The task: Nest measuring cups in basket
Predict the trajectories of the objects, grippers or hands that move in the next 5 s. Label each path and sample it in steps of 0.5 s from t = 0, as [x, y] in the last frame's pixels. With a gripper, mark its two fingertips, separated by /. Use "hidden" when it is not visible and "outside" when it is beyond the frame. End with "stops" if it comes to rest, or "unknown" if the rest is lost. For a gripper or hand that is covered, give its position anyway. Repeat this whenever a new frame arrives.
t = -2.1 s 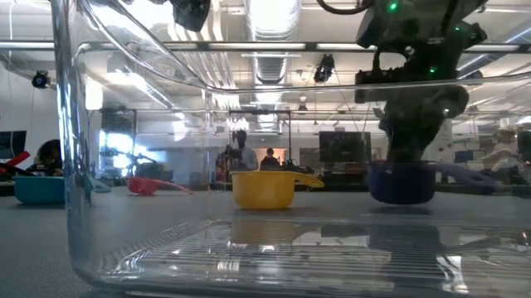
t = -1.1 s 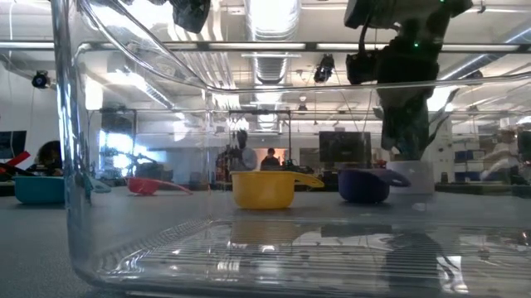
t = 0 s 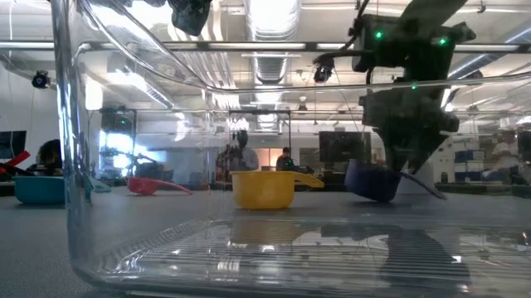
purple measuring cup: [377, 181] [375, 183] [374, 185] [374, 185] [374, 185] [369, 184] [368, 178] [416, 121] hidden hidden hidden
robot's right gripper: [393, 174]/[410, 170] [381, 142]/[394, 143] [393, 118]/[398, 124] [401, 167]/[411, 163] [407, 176]/[411, 171] [406, 187]/[408, 184] [405, 180]/[405, 178] [447, 129]/[444, 133] outside outside outside

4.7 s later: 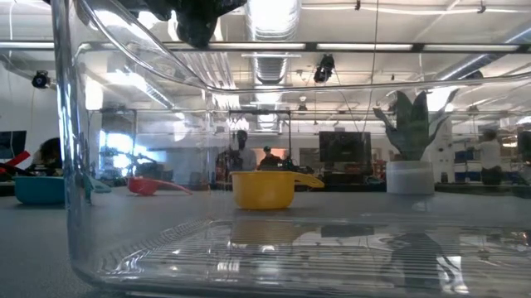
purple measuring cup: hidden hidden hidden hidden hidden hidden [423, 160] [389, 174] stops
orange measuring cup: hidden hidden hidden hidden hidden hidden [420, 167] [386, 181] stops
robot's left gripper: outside outside outside outside outside outside [232, 4]/outside [230, 15]/[221, 1] [181, 59]/[172, 48] [220, 99]/[218, 91] [251, 159]/[252, 155]
robot's right gripper: outside outside outside outside outside outside [461, 156]/[455, 155] [436, 184]/[434, 183] [426, 163]/[425, 166] [407, 127]/[408, 135] [405, 121]/[406, 127]

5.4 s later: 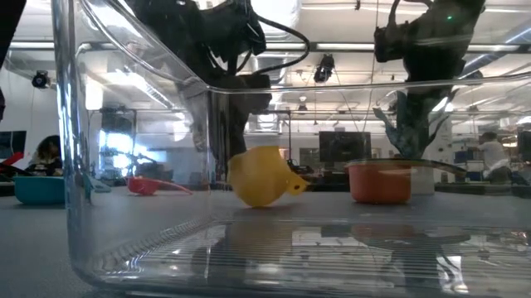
yellow measuring cup: [262, 176] [275, 182] [276, 189] [276, 189] [276, 189] [276, 189] [276, 189] [276, 188] [276, 187] [273, 186] [267, 163]
robot's left gripper: [246, 184]/[248, 182] [256, 164]/[257, 161] [245, 58]/[246, 48] [201, 46]/[198, 29] [229, 103]/[232, 91] [260, 82]/[263, 71] [243, 129]/[250, 120] [257, 174]/[266, 171] [258, 174]/[267, 168] [249, 182]/[256, 178] [257, 183]/[257, 182]
robot's right gripper: [407, 119]/[408, 125] [401, 113]/[402, 119] [379, 80]/[376, 90] [352, 74]/[348, 84] [356, 81]/[350, 90] [365, 74]/[355, 87] [361, 70]/[352, 83] [365, 70]/[357, 84] [366, 71]/[358, 85] [366, 71]/[358, 85] [378, 79]/[372, 93]

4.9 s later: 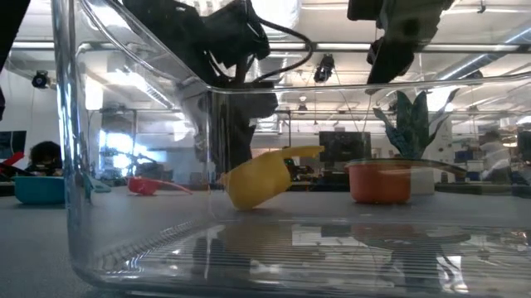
purple measuring cup: [387, 174] [387, 174] [387, 174] [382, 174] [368, 174] [363, 174] stops
orange measuring cup: [385, 181] [385, 181] [385, 181] [379, 181] [365, 182] [359, 182] stops
yellow measuring cup: [262, 176] [288, 109] [338, 128] [366, 144] [363, 156] [362, 165] stops
robot's left gripper: [256, 193]/[256, 193] [294, 119]/[294, 118] [353, 114]/[353, 114] [374, 143]/[374, 143] [370, 147]/[369, 148] [358, 126]/[350, 128] [291, 52]/[287, 49] [217, 48]/[215, 45] [191, 75]/[189, 71] [185, 92]/[183, 89] [135, 137]/[133, 134]
robot's right gripper: [375, 78]/[369, 92] [383, 50]/[377, 68] [389, 6]/[386, 28] outside/[392, 23] [395, 6]/[391, 28] [396, 8]/[392, 30] [421, 60]/[423, 73] [423, 116]/[430, 118] [406, 172]/[413, 169] [404, 164]/[411, 165] [401, 128]/[409, 134]

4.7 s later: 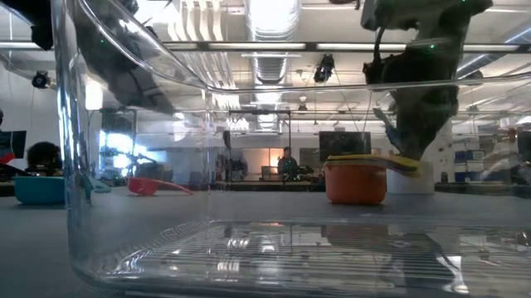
teal measuring cup: [50, 189] [50, 189] [50, 189] [55, 185] [69, 186] [68, 188] [88, 180] [138, 148] [200, 105] [240, 107] [258, 111]
robot's left gripper: [173, 115]/[173, 113] [101, 142]/[98, 140] [60, 160]/[56, 158] [42, 187]/[37, 190] [62, 180]/[57, 182] [65, 178]/[57, 184] [69, 181]/[68, 181] [146, 113]/[146, 113] [196, 87]/[196, 87] [233, 102]/[233, 102] [256, 105]/[256, 105]
robot's right gripper: [406, 150]/[413, 152] [400, 123]/[407, 129] [400, 123]/[407, 129] [401, 123]/[407, 129] [400, 123]/[406, 129] [400, 123]/[407, 128] [399, 122]/[406, 128] [400, 108]/[404, 118] [373, 63]/[376, 80] [321, 54]/[324, 64] [309, 82]/[313, 86]

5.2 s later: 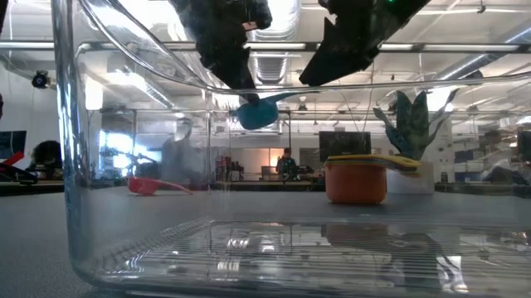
teal measuring cup: [261, 112] [266, 109] [269, 108] [269, 108] [269, 110] [269, 113] [268, 117] [266, 125] [268, 124] [267, 125] [272, 127]
robot's left gripper: [257, 103]/[257, 103] [265, 97]/[265, 97] [266, 97]/[266, 97] [266, 97]/[266, 97] [267, 97]/[267, 97] [265, 100]/[265, 100] [262, 104]/[262, 104] [259, 114]/[259, 114] [263, 113]/[263, 113] stops
robot's right gripper: [305, 83]/[312, 86] [293, 90]/[306, 92] [288, 105]/[297, 103] [289, 103]/[293, 101] [295, 106]/[298, 105] [294, 107]/[299, 108] [292, 103]/[300, 108] [290, 104]/[301, 108] [289, 104]/[299, 107] [292, 105]/[297, 107] [296, 108]/[301, 109]

